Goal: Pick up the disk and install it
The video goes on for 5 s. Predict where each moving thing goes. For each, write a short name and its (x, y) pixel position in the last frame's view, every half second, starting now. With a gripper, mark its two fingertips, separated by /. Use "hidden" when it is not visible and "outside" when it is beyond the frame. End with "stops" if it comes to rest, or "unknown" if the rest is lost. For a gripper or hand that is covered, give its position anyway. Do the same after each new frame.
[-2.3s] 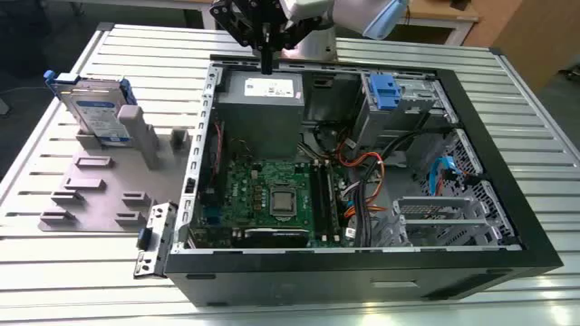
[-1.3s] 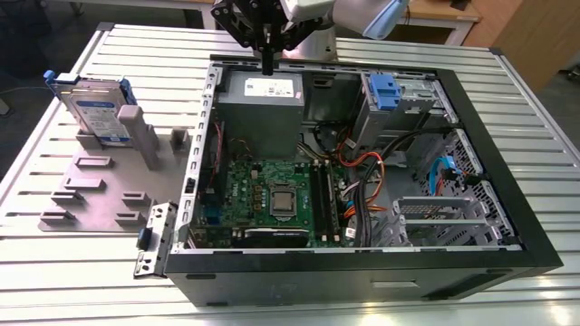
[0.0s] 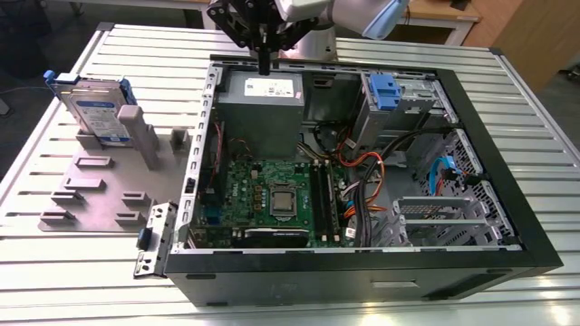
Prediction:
gripper: (266, 75)/(265, 75) (255, 75)/(255, 75) (239, 75)/(239, 75) (224, 75)/(224, 75) (213, 75)/(213, 75) (212, 75)/(212, 75) (211, 75)/(211, 75) (211, 75)/(211, 75) (210, 76)/(210, 75) (204, 76)/(204, 76) (192, 78)/(191, 77)

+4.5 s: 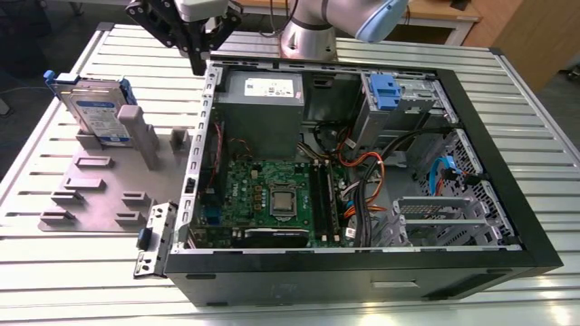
gripper: (204, 76)/(204, 76) (192, 78)/(191, 77) (181, 78)/(180, 78) (171, 79)/(171, 79) (164, 79)/(164, 79) (159, 79)/(159, 79) (157, 79)/(157, 79) (157, 79)/(157, 79) (156, 80)/(155, 80) (150, 80)/(149, 80) (140, 81)/(139, 81)

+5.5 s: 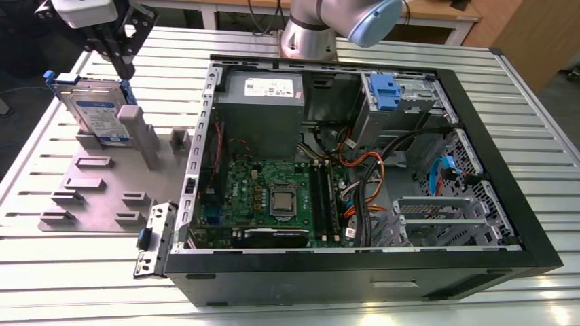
gripper: (132, 81)/(132, 81) (131, 81)/(130, 81) (131, 81)/(130, 81) (129, 81)/(129, 81) (124, 81)/(124, 81) (121, 81)/(121, 81) (121, 81)/(120, 81) (120, 81)/(120, 81) (116, 81)/(116, 81) (111, 80)/(111, 80) (109, 78)/(109, 78)

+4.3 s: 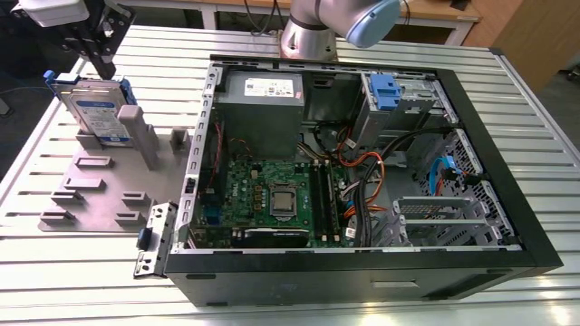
gripper: (113, 81)/(113, 81) (110, 79)/(110, 79) (107, 78)/(107, 77) (104, 77)/(103, 77) (103, 77)/(102, 77) (102, 77)/(102, 77) (102, 77)/(102, 77) (102, 77)/(102, 77) (99, 77)/(99, 77) (93, 78)/(92, 78) (87, 81)/(87, 81)

